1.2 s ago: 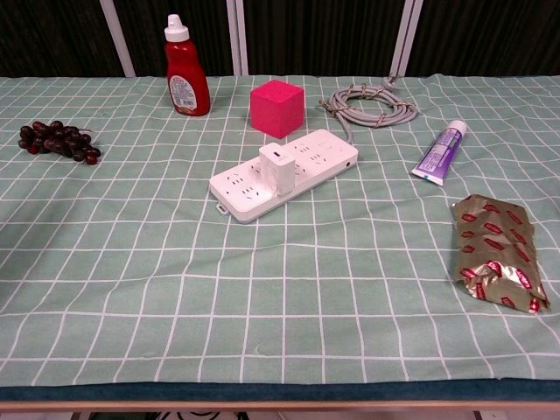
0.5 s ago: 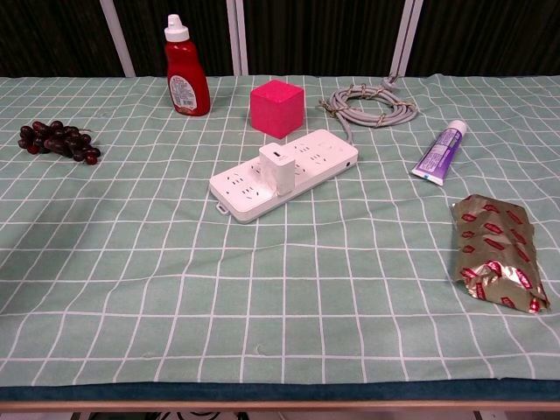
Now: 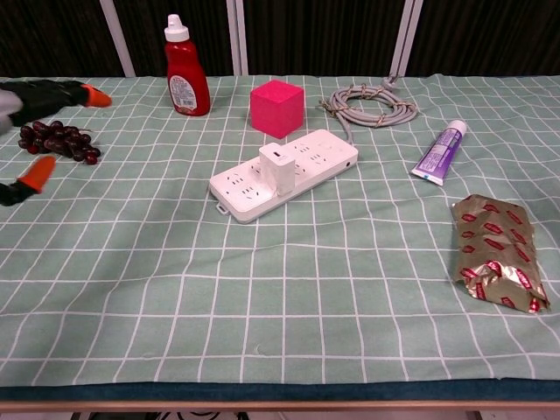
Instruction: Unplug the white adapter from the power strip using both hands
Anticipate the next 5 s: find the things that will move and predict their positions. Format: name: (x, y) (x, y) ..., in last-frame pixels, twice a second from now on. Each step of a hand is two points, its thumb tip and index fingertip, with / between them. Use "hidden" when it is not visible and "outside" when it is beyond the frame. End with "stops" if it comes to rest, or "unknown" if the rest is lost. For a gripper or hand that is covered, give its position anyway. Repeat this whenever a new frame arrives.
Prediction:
left robot hand: (52, 159)/(109, 102) (167, 186)/(219, 150) (202, 197)/(247, 175) (202, 202)/(242, 187) (211, 203)/(248, 189) stops
right robot hand: outside outside outside (544, 125)/(512, 7) (493, 134)/(450, 24) (425, 150)/(371, 52) (364, 179)/(312, 101) (327, 198)/(287, 135) (304, 198)/(271, 142) (295, 193)/(264, 137) (292, 194)/(267, 142)

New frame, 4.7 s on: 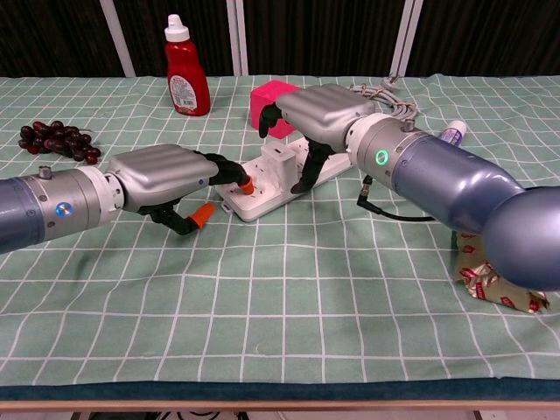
white adapter: (279, 167) (279, 167) (279, 167) (279, 167) (281, 169) (282, 168) (282, 166) (277, 149) (277, 119) (317, 77) (413, 140)
left robot hand: (212, 205)/(248, 192) (210, 205)/(247, 192) (208, 205)/(246, 192) (207, 205)/(244, 192) (208, 204)/(245, 192) (209, 206)/(246, 192) (210, 206)/(247, 192) (208, 206)/(245, 192) (207, 207)/(243, 193) (190, 156)/(224, 123) (85, 68)/(117, 16)
right robot hand: (292, 191)/(263, 136) (292, 196)/(269, 145) (290, 199)/(269, 147) (288, 200)/(270, 149) (287, 196)/(270, 150) (289, 194)/(270, 149) (290, 186)/(270, 144) (285, 165)/(268, 125) (285, 136)/(270, 92) (325, 94)/(312, 45) (421, 156)/(406, 111)

